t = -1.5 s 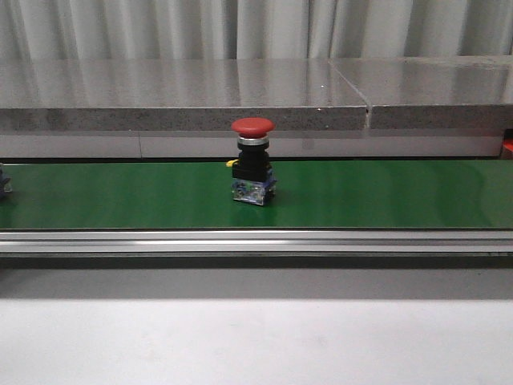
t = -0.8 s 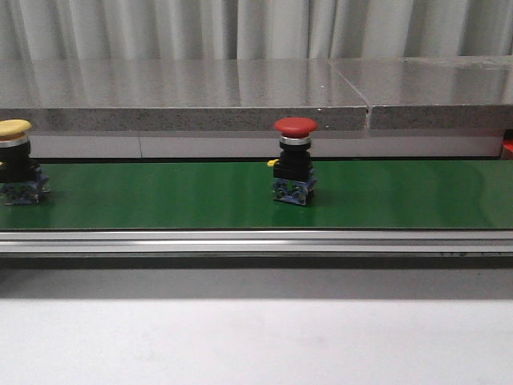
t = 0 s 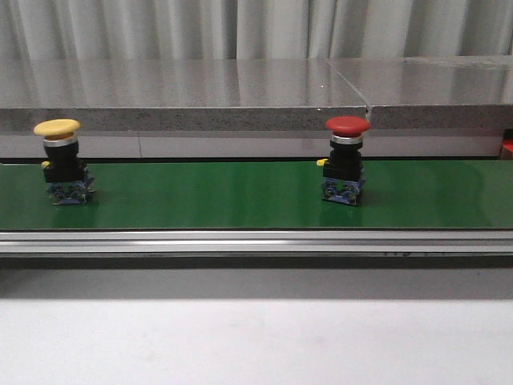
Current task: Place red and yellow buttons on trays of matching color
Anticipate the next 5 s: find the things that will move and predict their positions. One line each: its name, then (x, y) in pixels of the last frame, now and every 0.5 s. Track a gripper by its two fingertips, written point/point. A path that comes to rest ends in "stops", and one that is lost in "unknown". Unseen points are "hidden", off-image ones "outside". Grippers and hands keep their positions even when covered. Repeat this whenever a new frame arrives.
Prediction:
red mushroom push button: (345, 160) (376, 160) (406, 160) (440, 143) (476, 101) (499, 76) hidden hidden hidden hidden hidden
yellow mushroom push button: (65, 162) (94, 162) (124, 161) (153, 161) (182, 161) (212, 161) (242, 161) (272, 160) (302, 160) (330, 160) (358, 160)
robot's right gripper: outside outside (479, 20)/outside (411, 113)/(459, 118) (423, 130)/(449, 134) outside outside outside outside outside outside

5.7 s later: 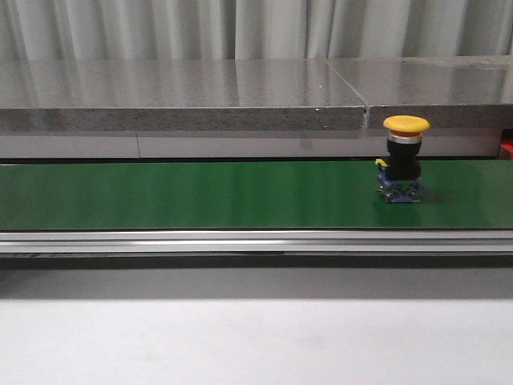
yellow mushroom push button: (402, 160) (435, 159) (466, 159) (494, 157) (503, 152) hidden hidden hidden hidden hidden hidden
robot's right gripper: outside (453, 65)/(495, 68) (445, 106)/(483, 109) (460, 148)/(481, 147) outside outside outside outside outside outside outside

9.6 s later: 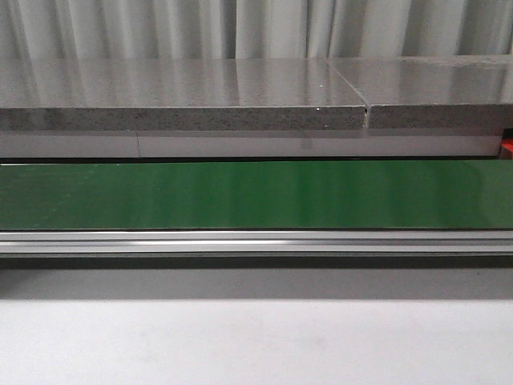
red mushroom push button: hidden hidden hidden hidden hidden hidden hidden hidden hidden (6, 165) (29, 165)

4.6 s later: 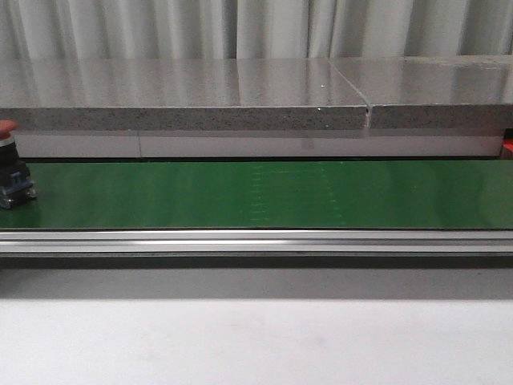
red mushroom push button: (6, 165) (34, 165) (62, 164) (91, 164) (123, 163) (153, 163) (181, 163) (210, 163) (241, 163) (272, 162) (302, 162)

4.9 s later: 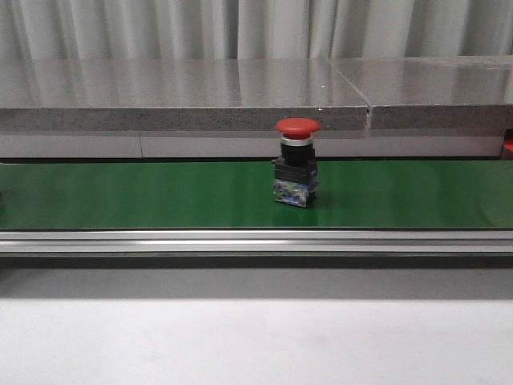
red mushroom push button: (297, 162) (326, 162) (355, 162) (385, 162) (417, 162) (446, 161) (480, 160) (498, 164) hidden hidden hidden
yellow mushroom push button: hidden hidden hidden (47, 161) (76, 161) (104, 160) (135, 160) (166, 160) (196, 160) (224, 160) (253, 160)
robot's right gripper: outside outside outside outside outside (457, 77)/(509, 86) (446, 122)/(495, 131) (478, 128)/(506, 134) outside outside outside

